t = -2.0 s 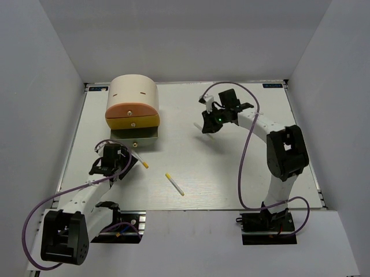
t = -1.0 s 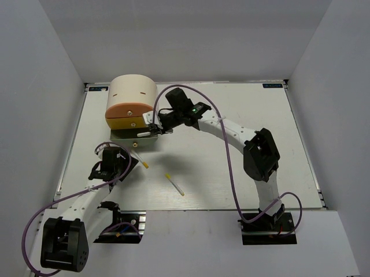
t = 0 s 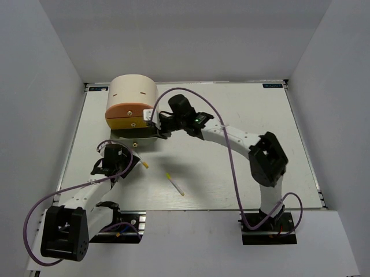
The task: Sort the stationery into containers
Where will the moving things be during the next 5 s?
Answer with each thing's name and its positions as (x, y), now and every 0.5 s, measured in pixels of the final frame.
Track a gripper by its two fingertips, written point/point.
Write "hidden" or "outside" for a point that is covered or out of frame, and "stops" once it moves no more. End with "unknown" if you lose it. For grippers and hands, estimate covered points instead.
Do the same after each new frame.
orange-capped white marker: (140, 159) (140, 159) (140, 159) hidden (140, 159) (140, 159) (138, 160) (136, 160) (138, 152) (140, 139) (138, 136)
robot's left gripper: (131, 168)/(138, 159) (131, 166)/(137, 159) (125, 174)/(134, 161) (91, 165)/(99, 150) (84, 176)/(92, 161) (85, 177)/(93, 161) (86, 176)/(94, 161) (88, 176)/(95, 161) (95, 176)/(103, 161) (101, 173)/(109, 159) (102, 173)/(110, 160)
robot's right gripper: (149, 135)/(149, 129) (171, 152)/(171, 146) (154, 172)/(153, 165) (145, 169)/(146, 166) (143, 162)/(145, 158) (142, 162)/(144, 158) (141, 163)/(143, 160) (141, 164)/(142, 163) (155, 174)/(155, 173) (150, 140)/(150, 140) (146, 129)/(147, 129)

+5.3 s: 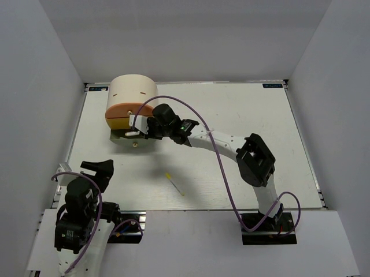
yellow-capped white marker: (175, 184) (175, 184) (175, 184) (175, 184) hidden (162, 153) (141, 136) (137, 134) (134, 135) stops
robot's left gripper: (102, 173)/(110, 160) (105, 171)/(113, 158) (112, 170)/(120, 156) (112, 171)/(120, 158) (112, 173)/(120, 159) (122, 171)/(131, 158) (125, 169)/(134, 156) (126, 169)/(135, 157) (129, 162)/(137, 152) (136, 155)/(139, 152) (138, 153)/(143, 148)
robot's right gripper: (146, 132)/(147, 129) (150, 134)/(150, 134) (180, 182)/(181, 174) (174, 193)/(177, 183) (174, 180)/(174, 180) (163, 152)/(163, 152) (138, 129)/(138, 129) (140, 132)/(140, 130) (143, 130)/(143, 129) (177, 122)/(177, 122) (200, 124)/(200, 124)

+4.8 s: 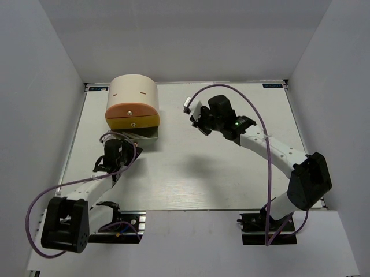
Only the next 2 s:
robot's left gripper: (137, 153)/(141, 149) (138, 148)/(143, 142) (140, 144)/(143, 138) (140, 138)/(143, 132) (142, 145)/(145, 137)
robot's right gripper: (194, 125)/(194, 125) (204, 127)/(204, 127) (208, 133)/(208, 133) (209, 134)/(209, 134) (208, 138)/(211, 134)

